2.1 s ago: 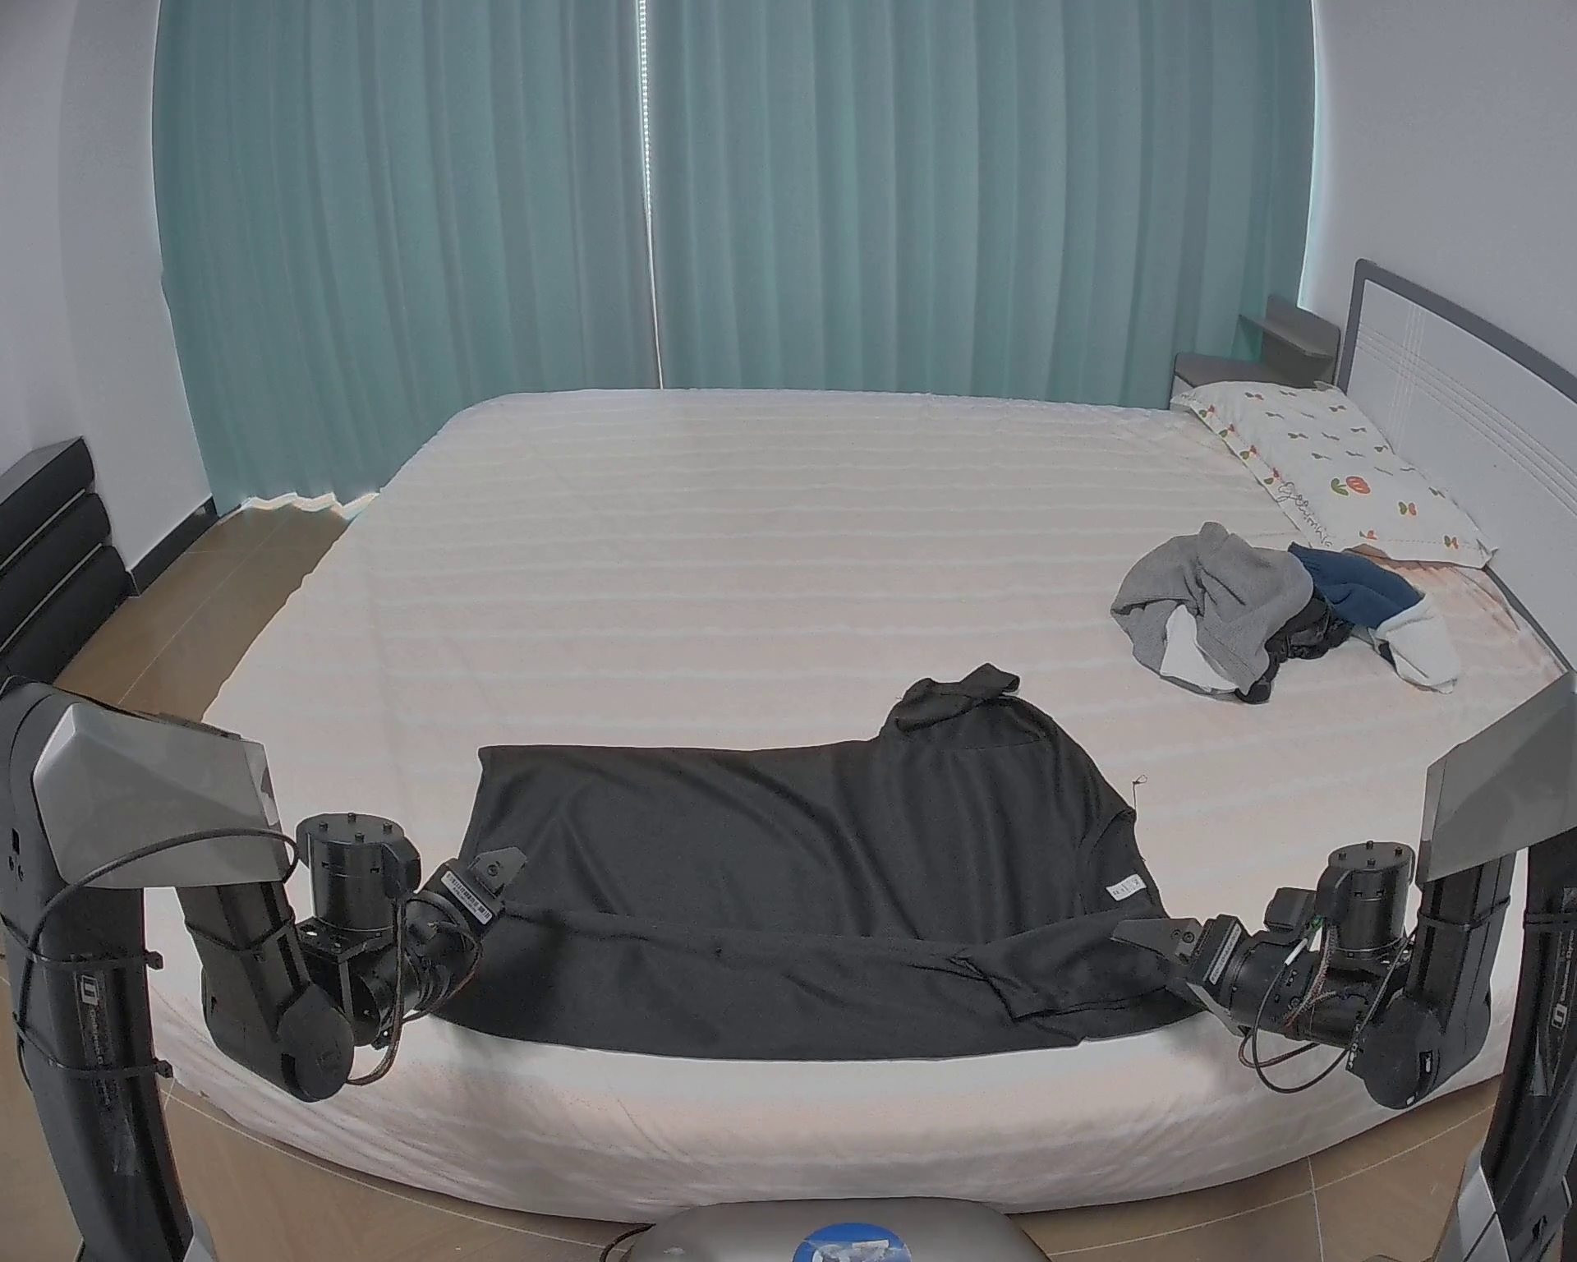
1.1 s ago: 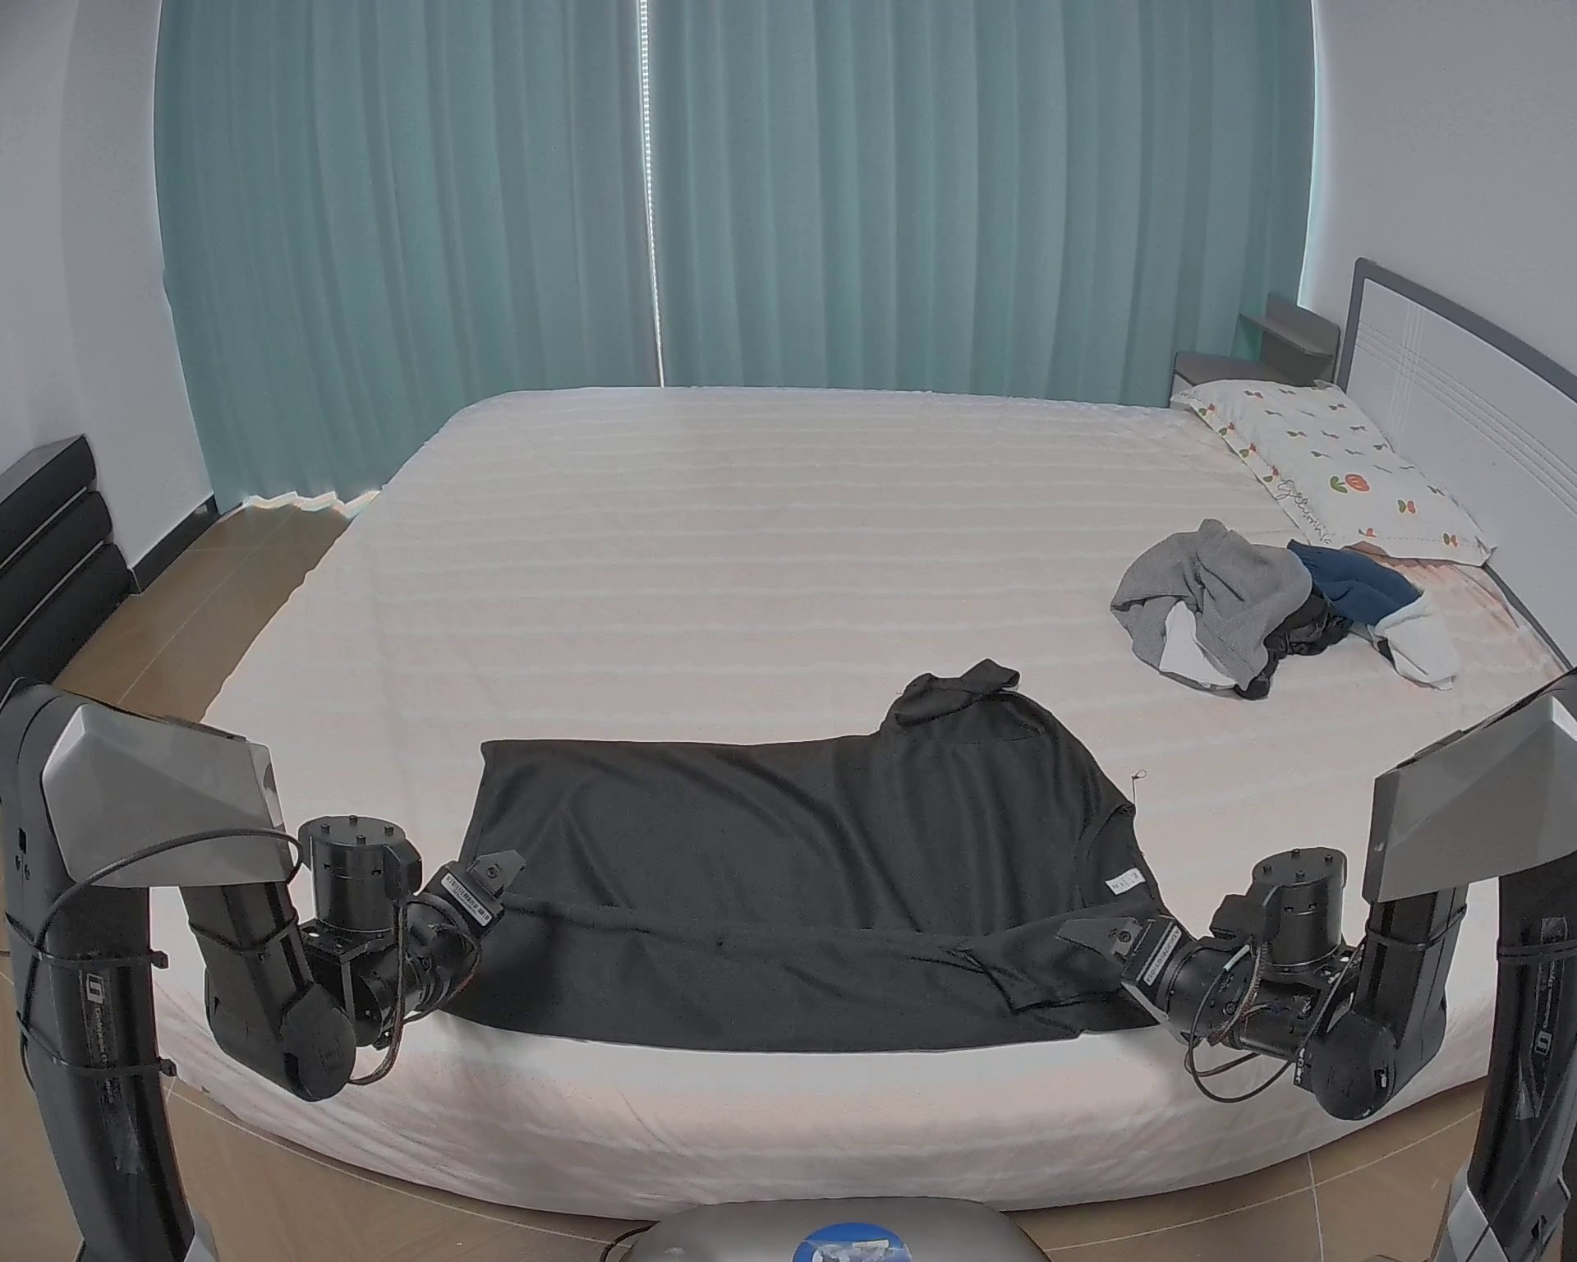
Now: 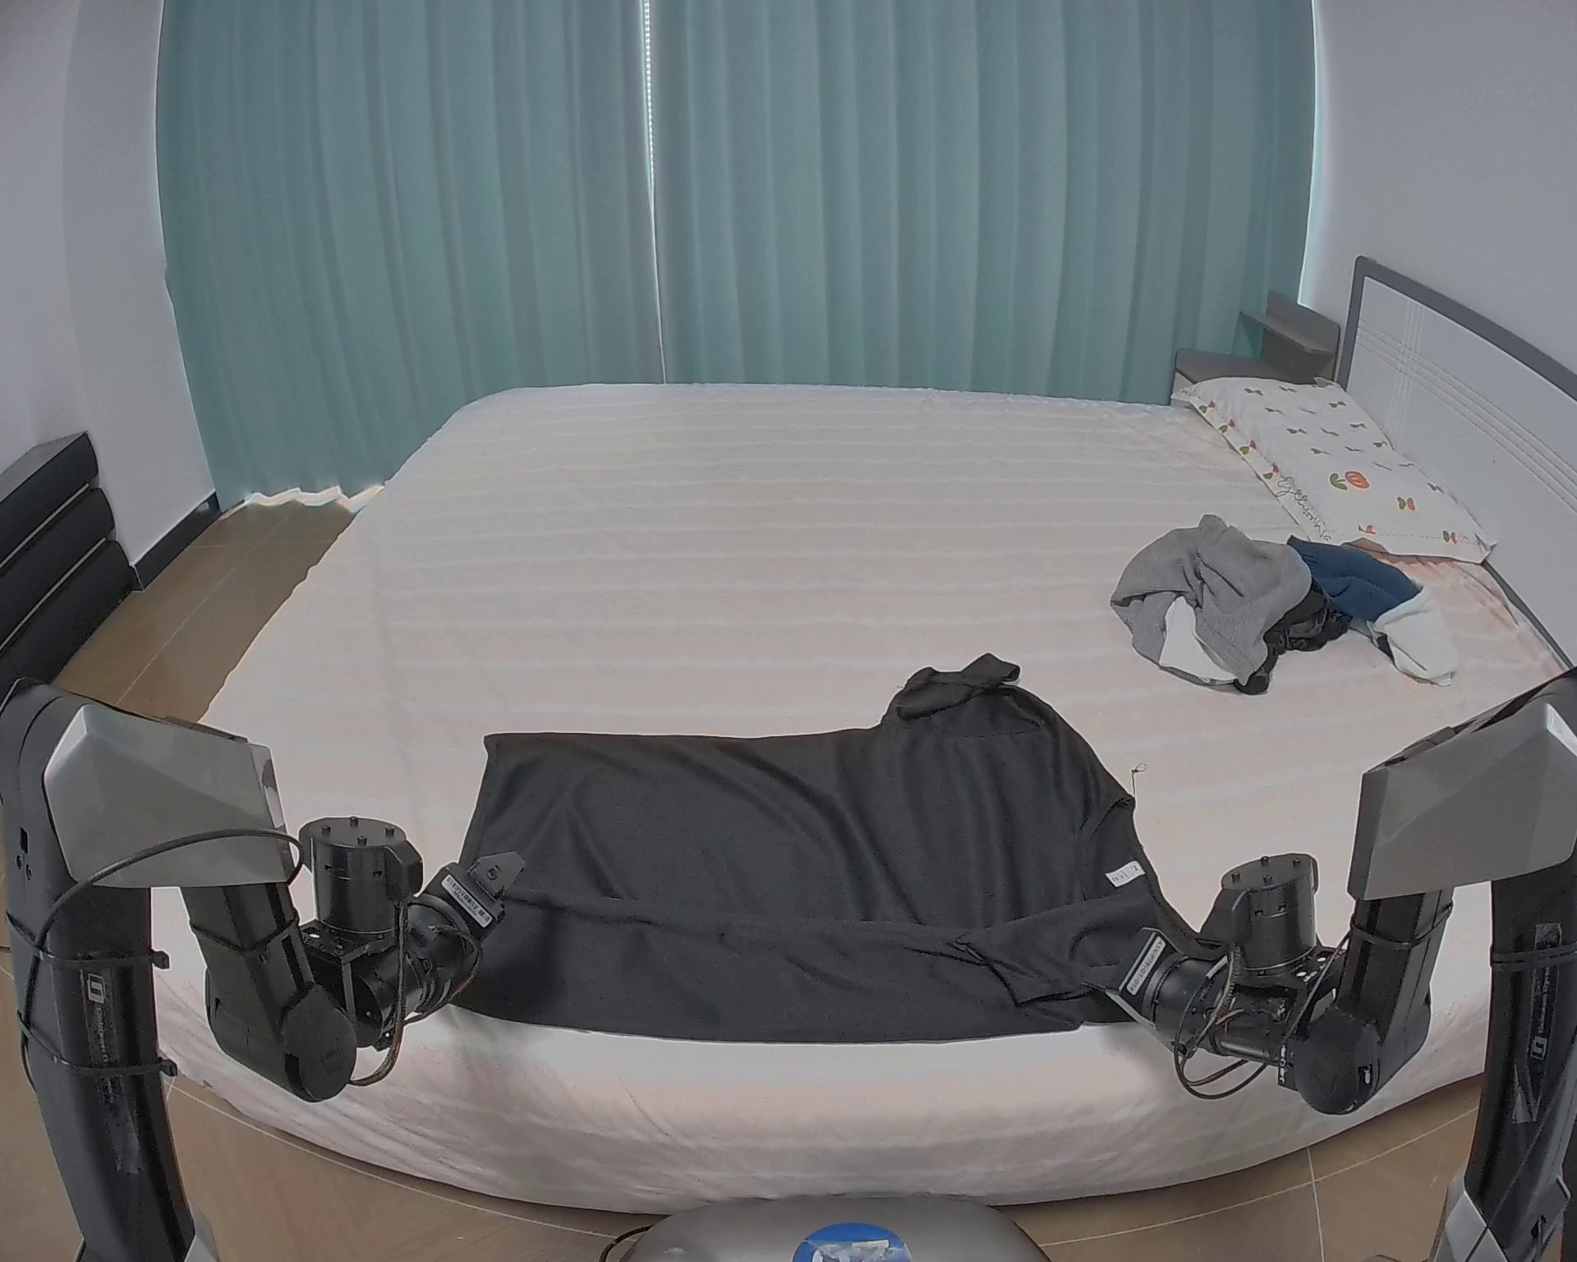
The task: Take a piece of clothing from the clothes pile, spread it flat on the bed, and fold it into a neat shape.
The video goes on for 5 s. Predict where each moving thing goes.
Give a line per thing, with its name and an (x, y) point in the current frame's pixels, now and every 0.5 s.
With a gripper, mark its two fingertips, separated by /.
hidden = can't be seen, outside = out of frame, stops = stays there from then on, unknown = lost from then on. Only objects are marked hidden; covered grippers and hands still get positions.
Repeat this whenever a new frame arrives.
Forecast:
robot's left gripper: (452, 937)/(516, 865) (452, 939)/(516, 866) (452, 939)/(516, 867) (442, 920)/(503, 846) (453, 923)/(510, 849) (455, 931)/(510, 855) (455, 929)/(510, 853) (455, 904)/(509, 828) (444, 898)/(498, 820) (428, 874)/(483, 794) (450, 875)/(506, 800)
robot's right gripper: (1093, 965)/(1097, 968) (1105, 968)/(1108, 971) (1081, 949)/(1135, 998) (1134, 859)/(1197, 922) (1108, 830)/(1166, 890) (1102, 838)/(1158, 894) (1110, 856)/(1143, 889) (1148, 861)/(1151, 864) (1143, 870)/(1146, 873) stops

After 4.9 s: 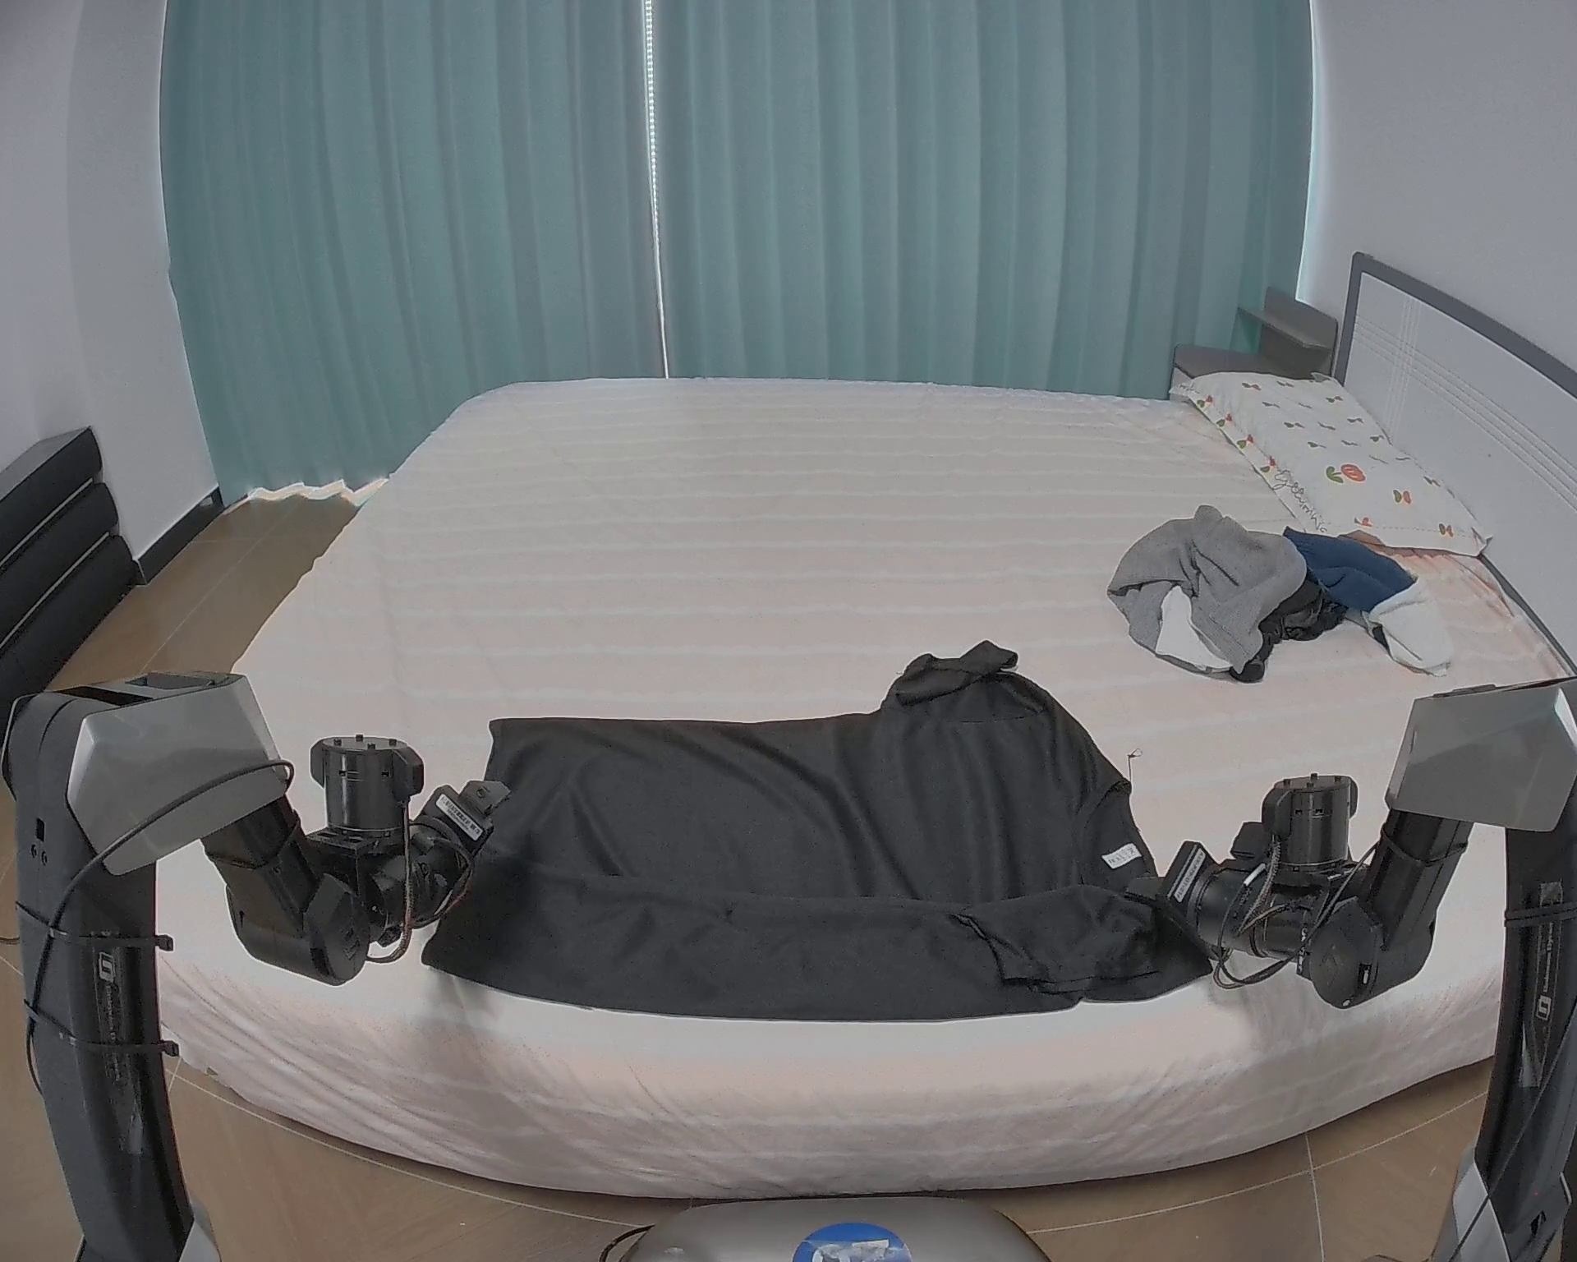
black T-shirt: (828, 860) (828, 860) (828, 860) (828, 859) (828, 858) (828, 858) (828, 858) (829, 870) (830, 907) stops
robot's left gripper: (448, 872)/(503, 795) (477, 861)/(489, 846) (457, 869)/(460, 865) (452, 863)/(455, 858) (443, 864)/(446, 860) (427, 904)/(481, 827) (426, 902)/(481, 824) (412, 879)/(462, 796) (414, 867)/(463, 784) (416, 861)/(465, 778) (425, 829)/(480, 747)
robot's right gripper: (1134, 877)/(1137, 880) (1134, 879)/(1137, 881) (1139, 856)/(1141, 859) (1143, 836)/(1146, 839) (1144, 842)/(1146, 845) (1152, 825)/(1154, 828) (1140, 827)/(1159, 849) (1159, 780)/(1198, 845) (1154, 785)/(1193, 850) (1151, 789)/(1191, 854) (1145, 798)/(1186, 862)

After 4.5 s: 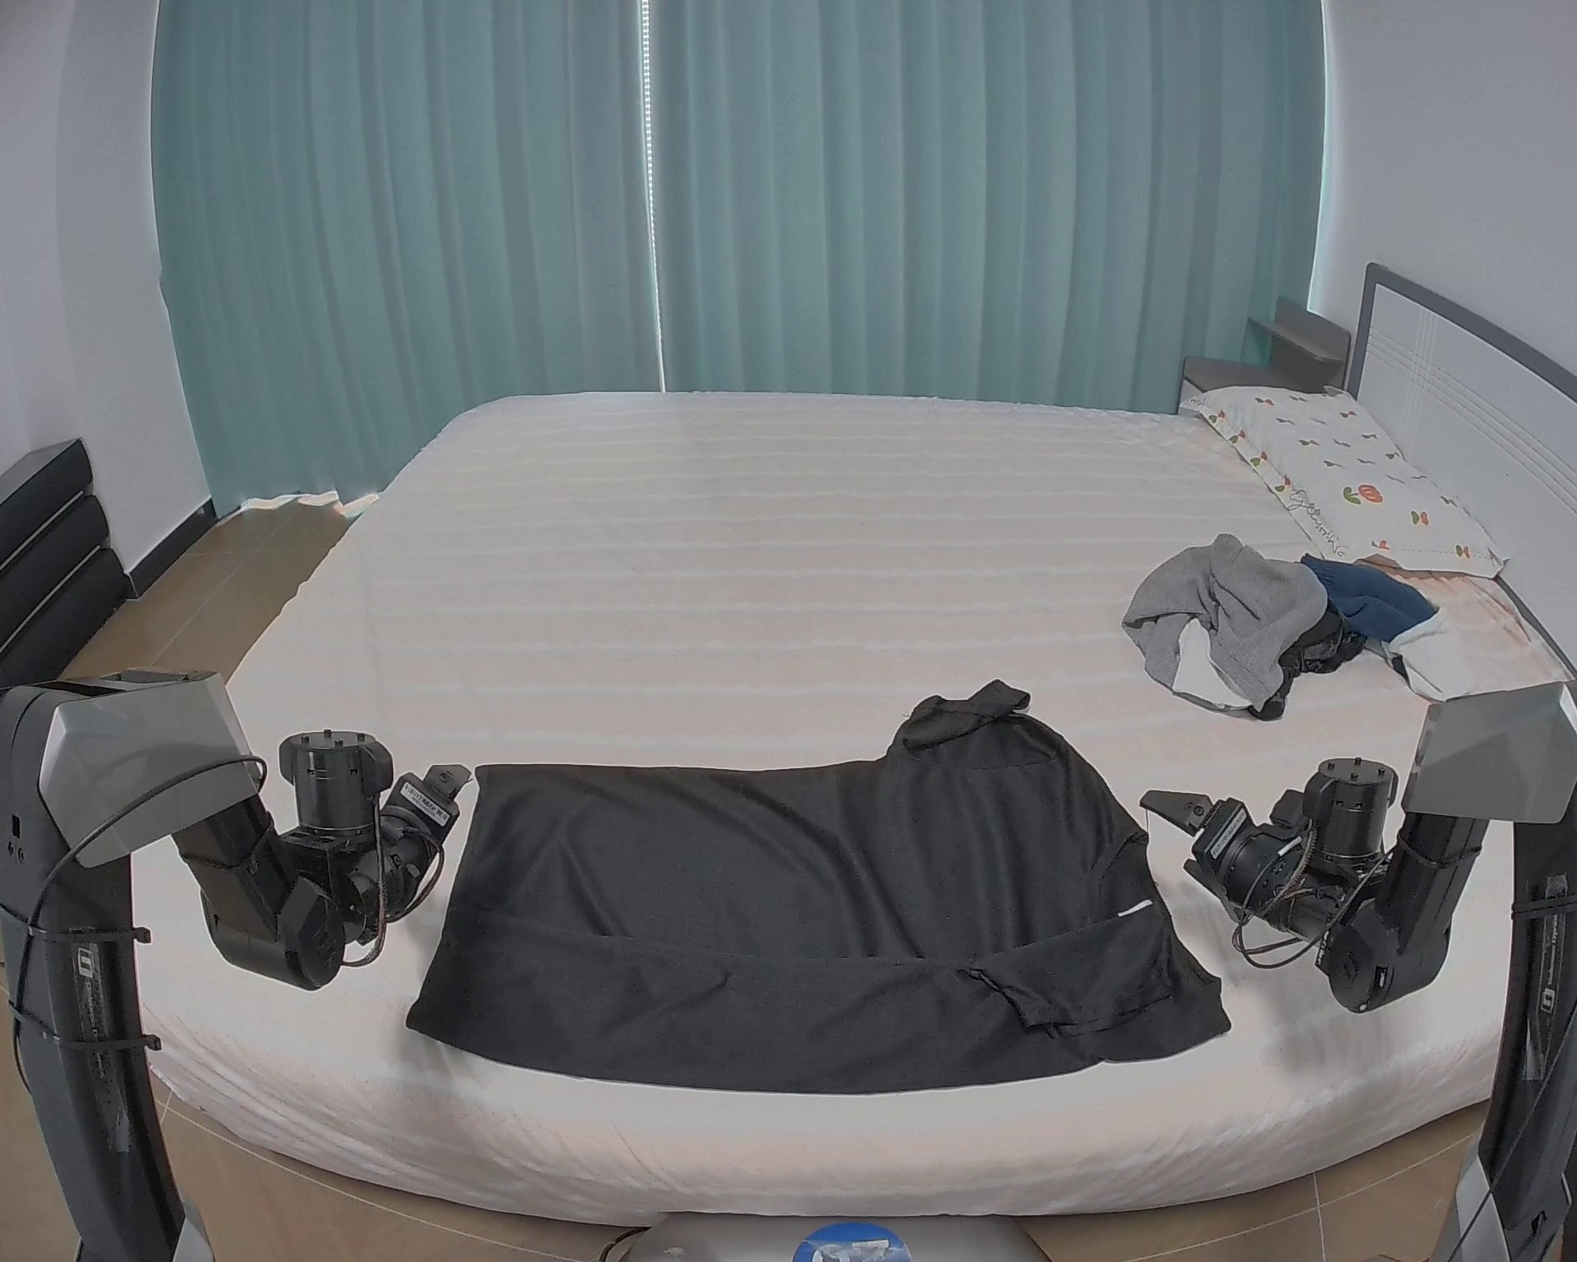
robot's left gripper: (416, 861)/(465, 778) (425, 829)/(480, 747) (463, 772)/(529, 710) (469, 787)/(539, 737) (487, 758)/(490, 754) (472, 750)/(476, 746) (477, 761)/(480, 758) (479, 764)/(483, 760) (479, 763)/(482, 759) (478, 757)/(481, 753) (465, 736)/(469, 732)
robot's right gripper: (1151, 789)/(1191, 854) (1145, 798)/(1186, 862) (1132, 813)/(1174, 876) (1124, 821)/(1167, 882) (1120, 801)/(1164, 863) (1076, 724)/(1138, 778) (1042, 675)/(1111, 718) (1025, 701)/(1093, 740) (1063, 723)/(1067, 725) (1084, 694)/(1088, 696) (1100, 669)/(1103, 672)

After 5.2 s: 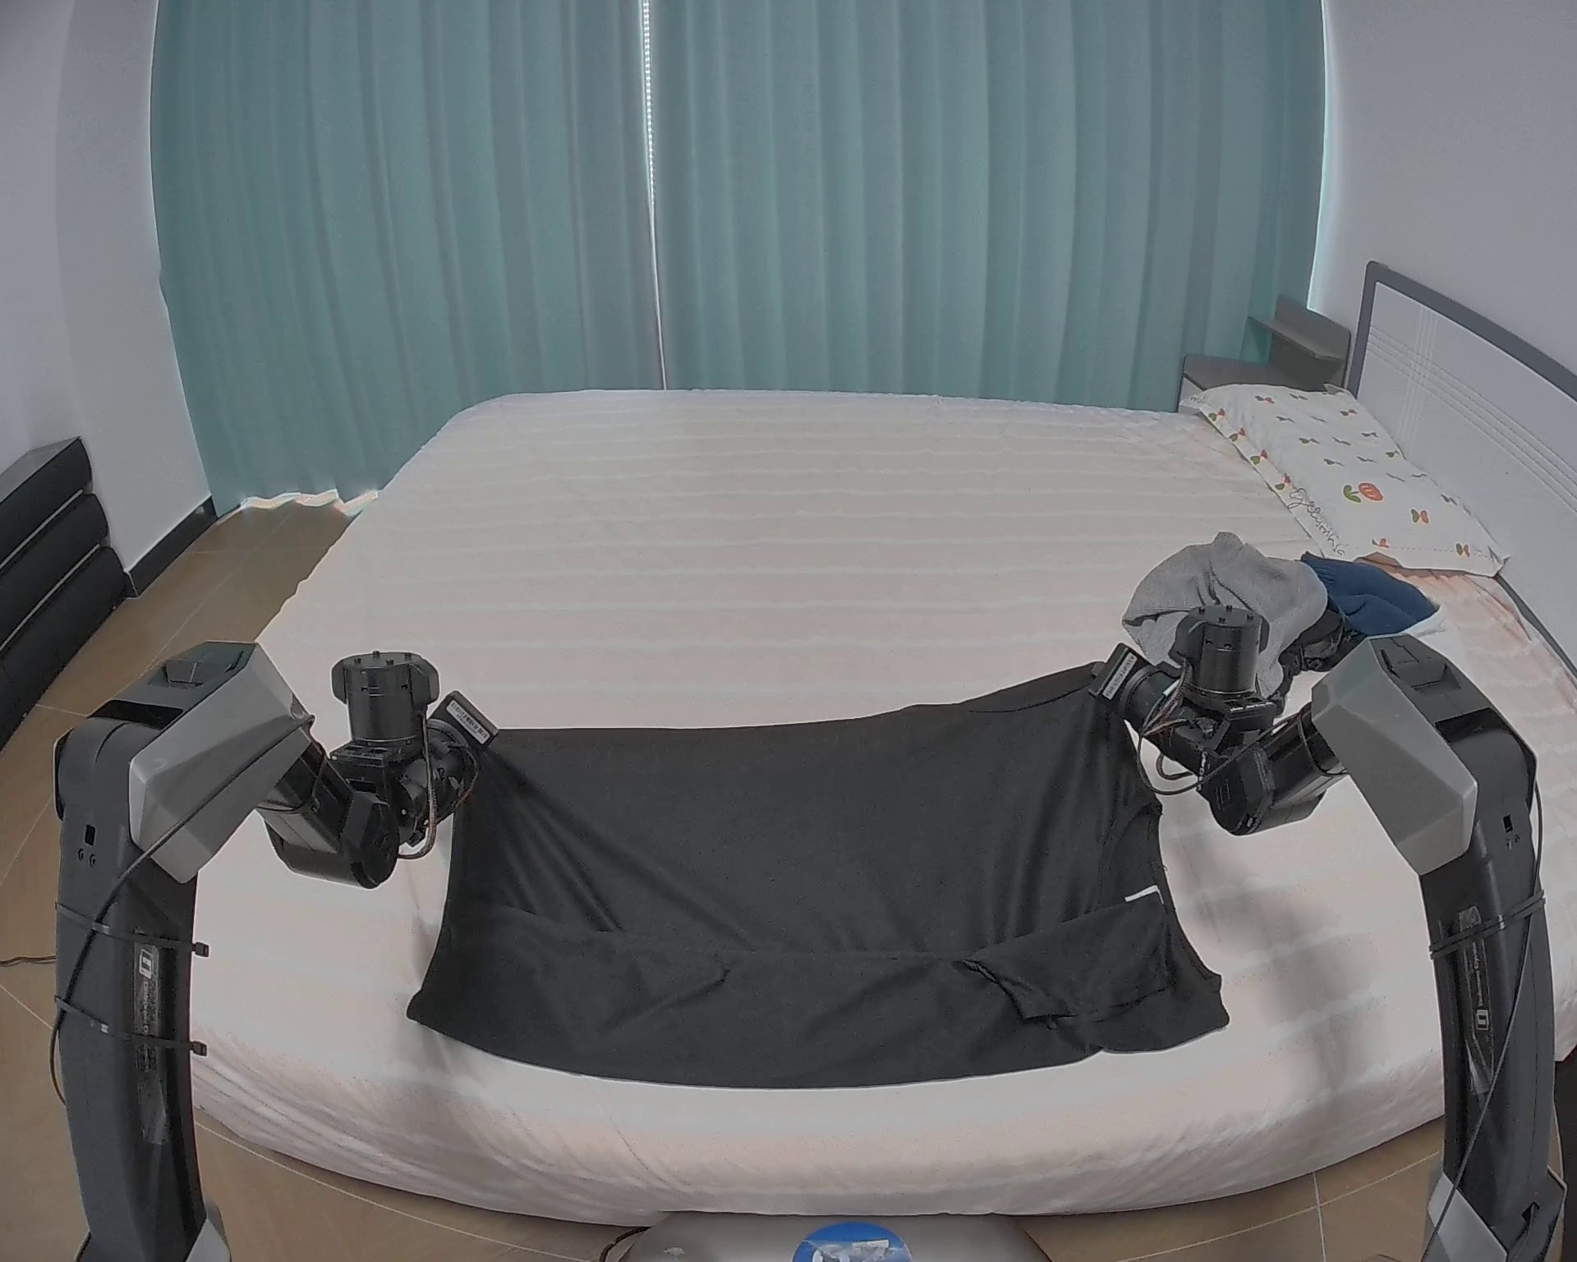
black T-shirt: (823, 887) (823, 880) (825, 885) (822, 904) (822, 931) (823, 944) stops
robot's left gripper: (463, 735)/(466, 731) (461, 731)/(464, 727) (465, 731)/(468, 727) (457, 754)/(461, 751) (447, 826)/(452, 824) (447, 875)/(459, 873) (403, 861)/(496, 837) (440, 844)/(510, 777) (415, 871)/(495, 816) (404, 914)/(487, 856) (422, 914)/(500, 852)
robot's right gripper: (1108, 660)/(1111, 662) (1122, 648)/(1125, 651) (1129, 654)/(1132, 658) (1140, 702)/(1143, 705) (1163, 806)/(1167, 808) (1150, 876)/(1158, 878) (1139, 789)/(1200, 832) (1131, 769)/(1179, 837) (1129, 798)/(1178, 866) (1133, 763)/(1192, 834) (1129, 790)/(1178, 874)

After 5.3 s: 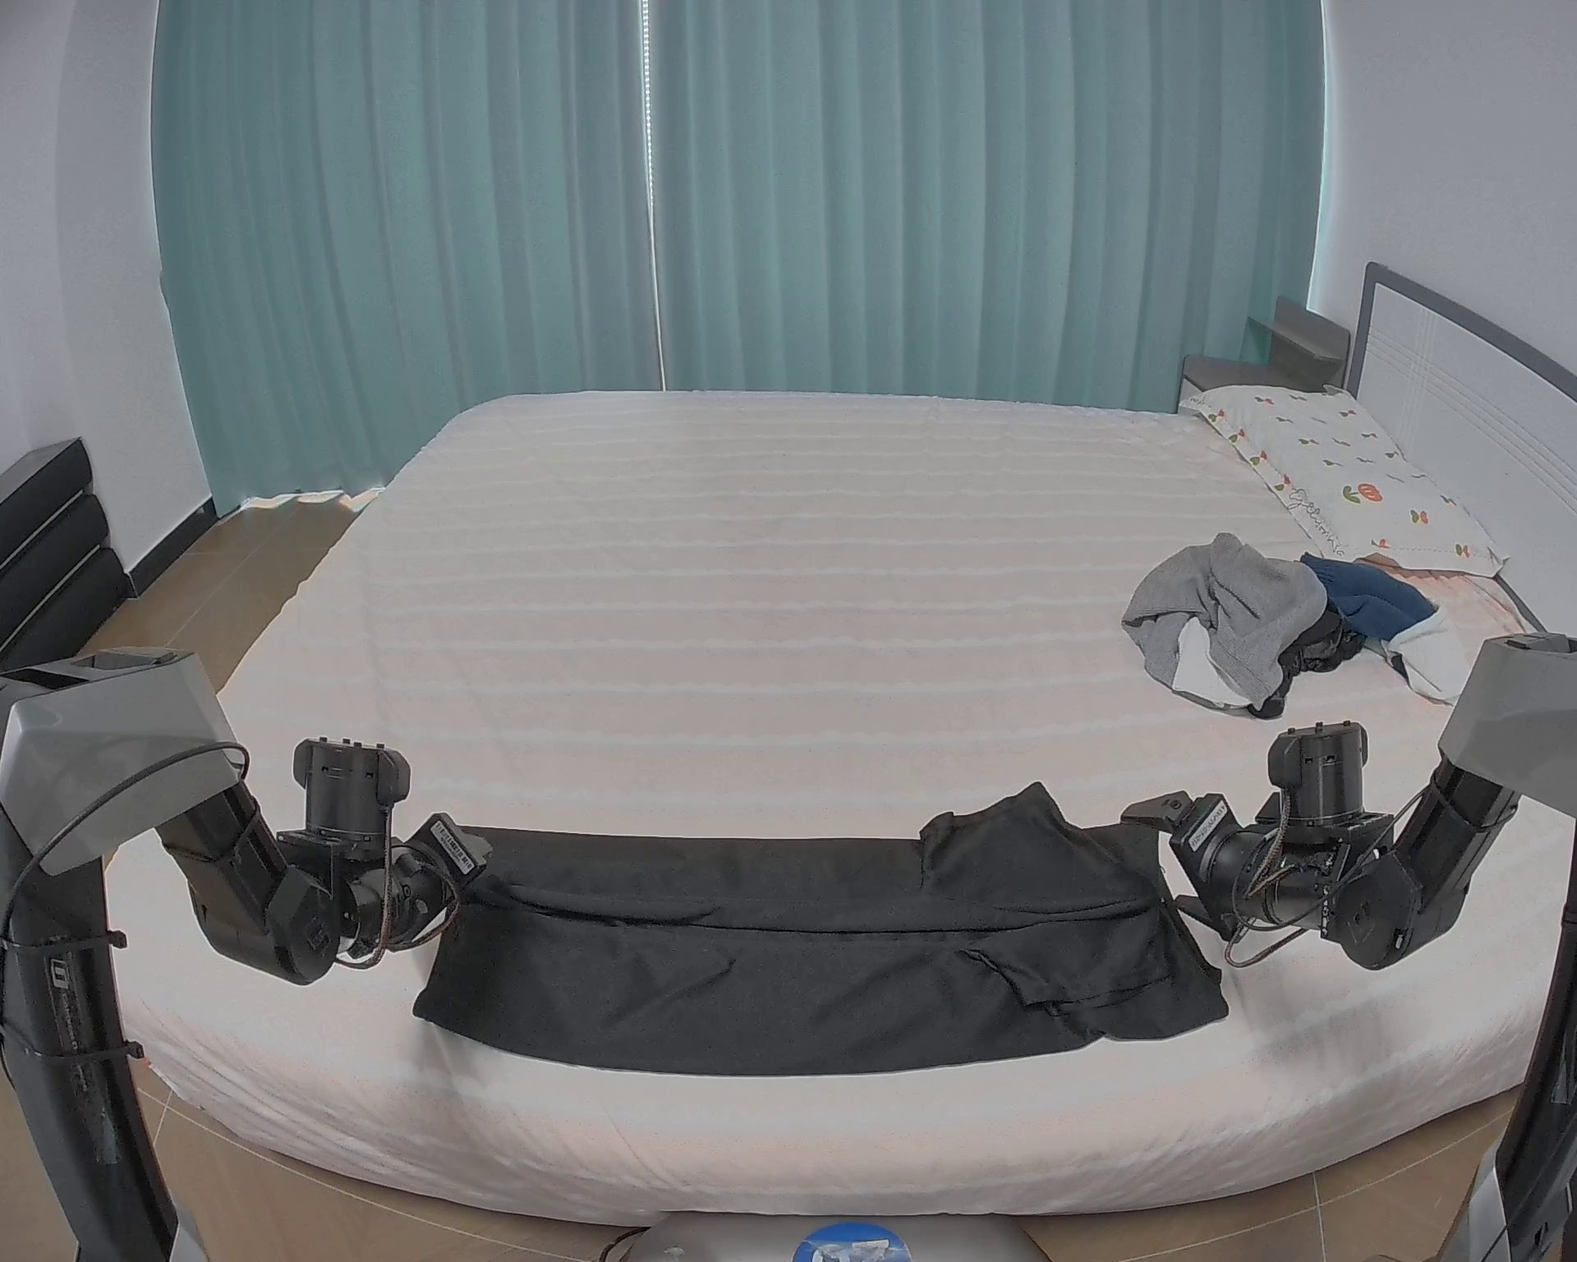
robot's left gripper: (445, 892)/(487, 851) (447, 883)/(451, 880) (440, 853)/(444, 849) (439, 845)/(443, 840) (440, 843)/(444, 839) (440, 830)/(444, 826) (428, 761)/(431, 756) (429, 789)/(433, 784) (434, 884)/(439, 881) (419, 918)/(457, 895) (375, 868)/(451, 808)
robot's right gripper: (1131, 805)/(1180, 888) (1115, 807)/(1167, 892) (1088, 824)/(1144, 907) (1072, 838)/(1132, 916) (1079, 853)/(1113, 899) (1102, 830)/(1105, 835) (1120, 746)/(1122, 751) (1135, 778)/(1137, 782) (1129, 873)/(1133, 876) (1116, 867)/(1146, 893) (1158, 762)/(1215, 830)

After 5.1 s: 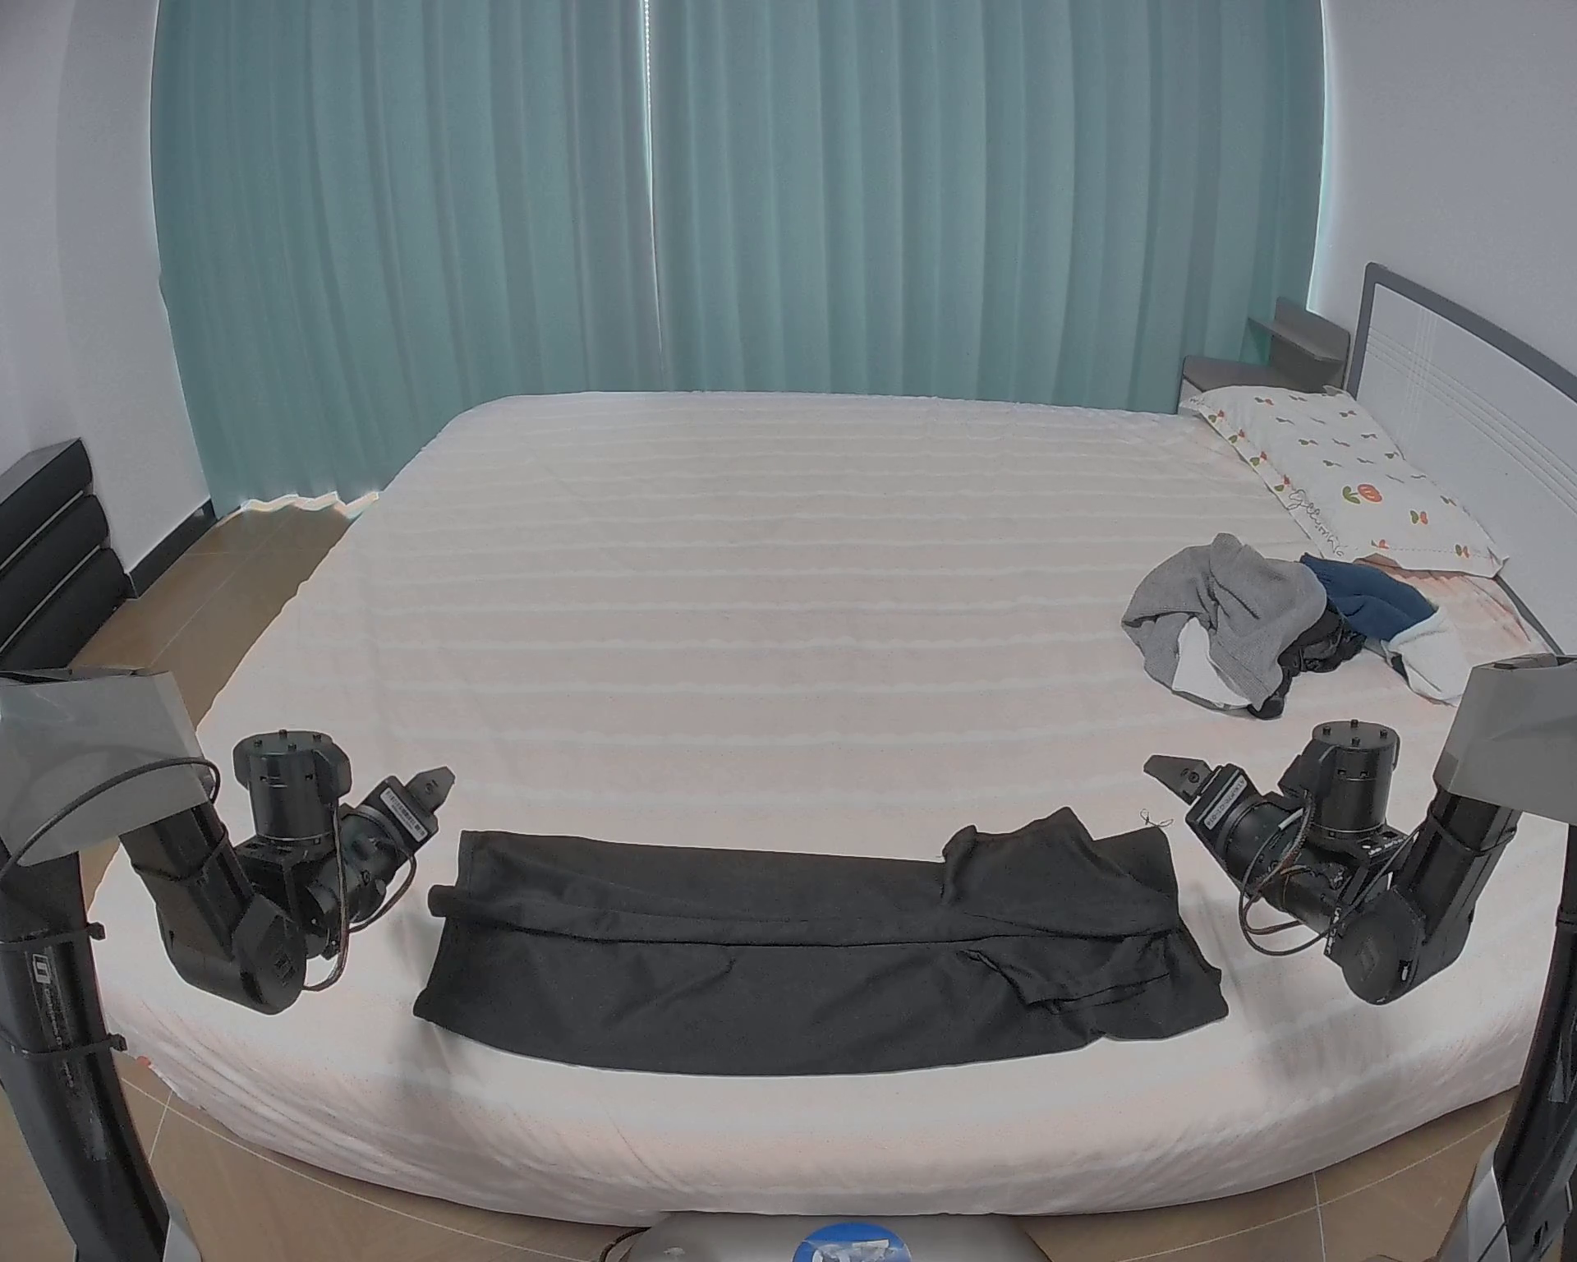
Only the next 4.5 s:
robot's left gripper: (378, 849)/(448, 782) (437, 847)/(502, 781) (465, 840)/(478, 826) (456, 839)/(459, 835) (455, 844)/(458, 840) (447, 848)/(450, 844) (425, 890)/(479, 817) stops
robot's right gripper: (1158, 754)/(1212, 824) (1138, 766)/(1182, 835) (1137, 778)/(1180, 847) (1138, 768)/(1180, 835) (1153, 801)/(1162, 815) (1169, 788)/(1172, 792) (1153, 753)/(1194, 822) (1118, 800)/(1166, 856) (1131, 866)/(1134, 868) (1144, 891)/(1147, 892)

